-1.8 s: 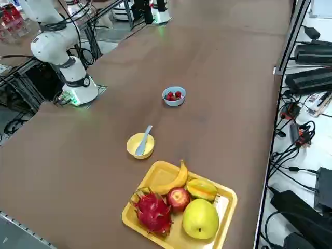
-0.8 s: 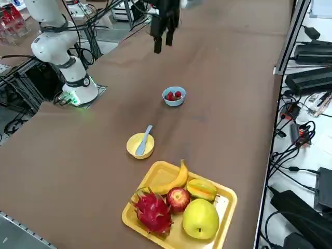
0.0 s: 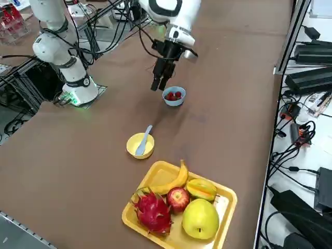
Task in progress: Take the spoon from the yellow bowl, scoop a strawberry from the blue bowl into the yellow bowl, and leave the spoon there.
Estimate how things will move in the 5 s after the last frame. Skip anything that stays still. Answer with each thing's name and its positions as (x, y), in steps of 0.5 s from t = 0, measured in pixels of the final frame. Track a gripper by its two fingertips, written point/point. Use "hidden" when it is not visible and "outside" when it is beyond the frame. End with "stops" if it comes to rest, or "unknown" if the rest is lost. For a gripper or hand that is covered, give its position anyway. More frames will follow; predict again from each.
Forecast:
gripper: (154, 89)/(161, 89) (150, 102)/(156, 105) (149, 113)/(154, 118) (149, 118)/(154, 124) (148, 121)/(152, 128) (148, 124)/(151, 130) (147, 126)/(151, 133) stops

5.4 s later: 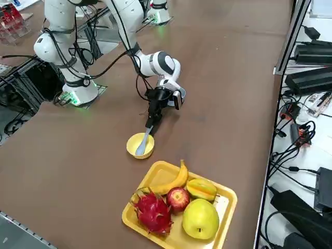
light blue spoon: (144, 141) (143, 141) (144, 140) (144, 136) (145, 133) (152, 115) (165, 83) (173, 74) (179, 74) (182, 75) (180, 78)
gripper: (148, 128)/(150, 133) (147, 129)/(149, 132) (147, 130)/(149, 132) (148, 131)/(148, 132) (151, 127)/(152, 128) (158, 104)/(159, 105) (172, 69)/(173, 69) (181, 57)/(182, 57) (187, 62)/(188, 61) (181, 70)/(182, 69) (176, 74)/(178, 73)

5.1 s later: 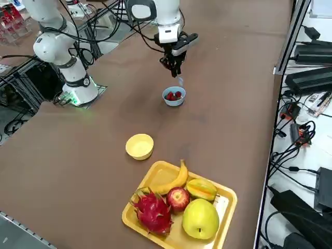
light blue spoon: (179, 79) (178, 82) (177, 84) (177, 85) (177, 86) (177, 87) (177, 87) (177, 88) (177, 88) stops
gripper: (176, 76)/(177, 75) (174, 79)/(175, 78) (173, 81)/(174, 80) (172, 82)/(174, 81) (172, 83)/(174, 82) (172, 84)/(173, 83) (172, 84)/(174, 83) (174, 84)/(176, 83) (174, 85)/(175, 83) (173, 86)/(174, 85) (172, 87)/(173, 86)

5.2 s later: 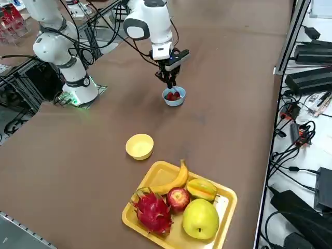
gripper: (171, 87)/(173, 86) (170, 87)/(172, 86) (171, 85)/(172, 84) (173, 84)/(175, 84) (175, 83)/(176, 82) (178, 82)/(179, 81) (181, 80)/(182, 80) (181, 79)/(182, 79) (180, 78)/(181, 78) (182, 78)/(182, 78) (183, 77)/(183, 78)

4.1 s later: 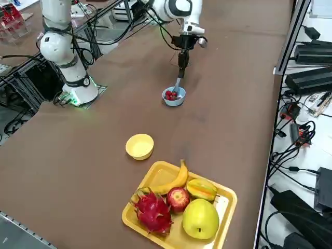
light blue spoon: (176, 87) (177, 87) (177, 86) (178, 86) (178, 85) (178, 84) (177, 83) (175, 81) (172, 82) (167, 85) (161, 92)
red strawberry: (174, 94) (175, 95) (175, 95) (175, 95) (175, 94) (174, 94) (173, 92) (171, 90) (167, 91) (162, 94) (154, 102)
gripper: (180, 78)/(181, 78) (182, 78)/(183, 78) (183, 77)/(183, 78) (184, 76)/(184, 77) (184, 75)/(184, 76) (183, 74)/(183, 75) (183, 72)/(183, 73) (182, 71)/(182, 72) (179, 70)/(178, 71) (176, 73)/(176, 74) (170, 79)/(171, 80)

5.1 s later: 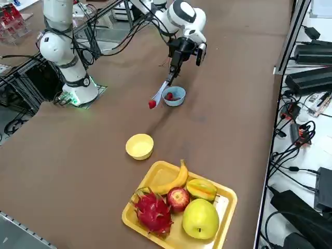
light blue spoon: (159, 93) (150, 108) (143, 119) (145, 123) (147, 126) (150, 127) (150, 128) (149, 129) (149, 130) (151, 135) (151, 139)
red strawberry: (152, 104) (142, 119) (135, 130) (137, 133) (137, 138) (137, 143) (137, 145) stops
gripper: (168, 82)/(168, 83) (157, 100)/(158, 101) (152, 111)/(152, 111) (155, 116)/(154, 116) (159, 118)/(158, 118) (162, 120)/(161, 120) (163, 118)/(162, 118) (160, 116)/(160, 116) (160, 122)/(160, 122) (163, 124)/(162, 125) (161, 130)/(161, 130)

